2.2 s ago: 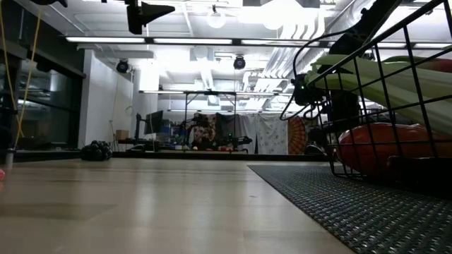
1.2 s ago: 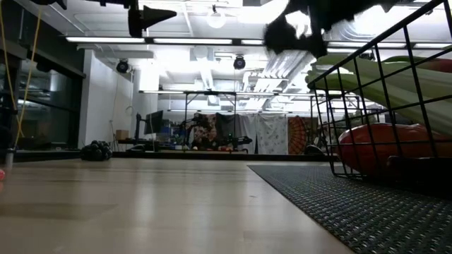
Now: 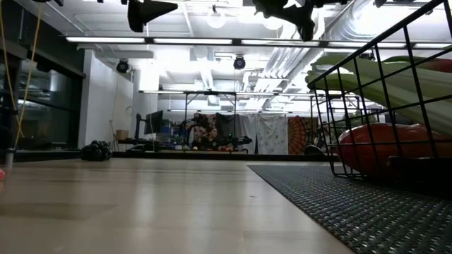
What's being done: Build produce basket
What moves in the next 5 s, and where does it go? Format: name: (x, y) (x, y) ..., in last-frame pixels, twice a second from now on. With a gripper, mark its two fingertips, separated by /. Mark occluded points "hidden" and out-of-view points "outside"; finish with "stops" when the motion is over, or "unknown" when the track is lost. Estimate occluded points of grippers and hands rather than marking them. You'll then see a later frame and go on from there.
dark mesh mat: (378, 199) (378, 199) (378, 199) (378, 199) (378, 198) (382, 196) (385, 193) stops
robot's right gripper: outside/(263, 11) outside outside outside outside outside outside/(397, 36) outside/(309, 31) outside/(262, 16) outside/(262, 14) outside/(264, 22)

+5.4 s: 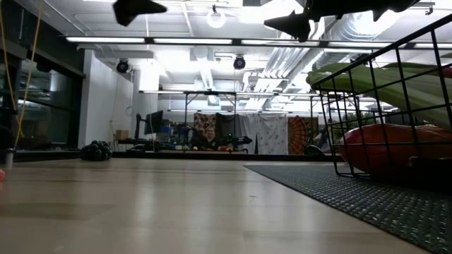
watermelon slice: (0, 174) (0, 174) (0, 174) (0, 174) (0, 174) (18, 155) (103, 65) (177, 24) (203, 13) (217, 10) (230, 8)
robot's left gripper: (169, 12)/outside (83, 61)/(97, 25) outside outside outside outside/(8, 181) (140, 80)/(152, 64) (179, 30)/(185, 16) (194, 27)/(200, 14) (213, 15)/(218, 1) (219, 7)/outside
robot's right gripper: outside/(264, 22) (266, 8)/(266, 35) (266, 11)/(267, 38) (268, 16)/(268, 43) (268, 19)/(269, 45) (268, 21)/(270, 47) (266, 10)/(267, 40) outside/(264, 21) outside/(257, 18) (223, 2)/(232, 31) (217, 0)/(227, 26)

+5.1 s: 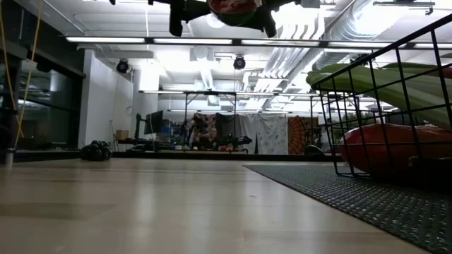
watermelon slice: (233, 7) (236, 8) (275, 1) hidden hidden hidden hidden (435, 44) (432, 56) stops
robot's left gripper: (219, 8)/outside (219, 8)/outside outside outside stops
robot's right gripper: (218, 1)/(227, 24) (222, 10)/(225, 19) outside/(262, 7) outside outside outside outside outside outside outside/(332, 32) outside/(286, 2)

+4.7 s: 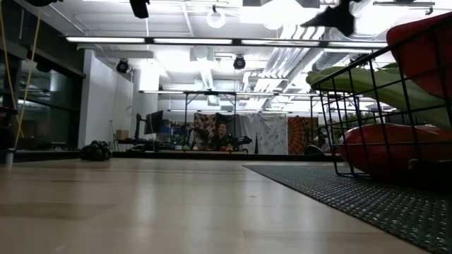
dark grape bunch: (96, 151) (96, 151) (96, 151) (96, 151) (96, 151) (96, 151) (95, 151) (105, 148) (130, 113) (161, 58) (180, 26)
robot's left gripper: outside outside (177, 1)/outside (104, 84)/(128, 83) (88, 122)/(113, 120) (83, 143)/(108, 141) (85, 146)/(99, 144) (104, 137)/(106, 137) (140, 100)/(141, 100) (174, 30)/(175, 29) (178, 3)/(178, 3)
robot's right gripper: outside/(303, 28) outside outside outside outside outside stops

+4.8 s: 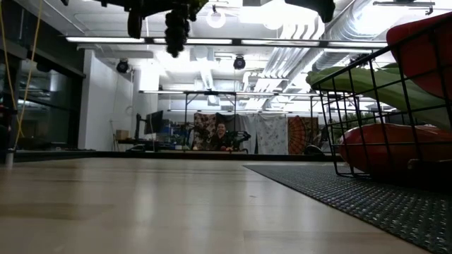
watermelon slice: (432, 56) (432, 56) (432, 56) (432, 56) (432, 56) (427, 61) (414, 67) (408, 69) stops
dark grape bunch: (179, 25) (181, 26) (200, 20) (271, 3) hidden hidden hidden hidden hidden hidden hidden
black wire basket: (400, 112) (400, 112) (400, 112) (400, 112) (400, 112) (397, 112) (393, 108) stops
green celery stalks: (393, 94) (393, 94) (393, 94) (393, 94) (393, 94) (390, 101) (388, 114) (387, 120) stops
glossy red vegetable: (398, 150) (398, 150) (398, 150) (398, 150) (398, 150) (391, 150) (378, 150) (373, 150) stops
robot's left gripper: (177, 5)/(178, 4) (178, 3)/(178, 3) outside outside outside (411, 19)/(412, 17) (384, 50)/(390, 38) (376, 38)/outside (361, 26)/outside (299, 47)/(309, 24) (256, 1)/outside
robot's right gripper: outside/(285, 1) outside/(285, 1) outside/(285, 2) outside outside outside stops

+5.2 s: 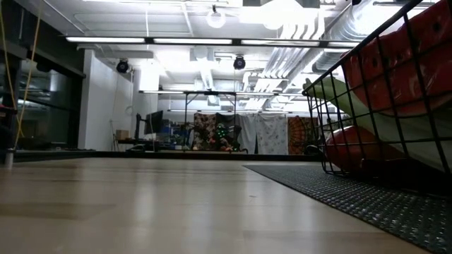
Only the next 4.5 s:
robot's left gripper: outside outside outside outside outside (130, 35)/(130, 35) (123, 49)/(123, 49) (123, 61)/(123, 61) stops

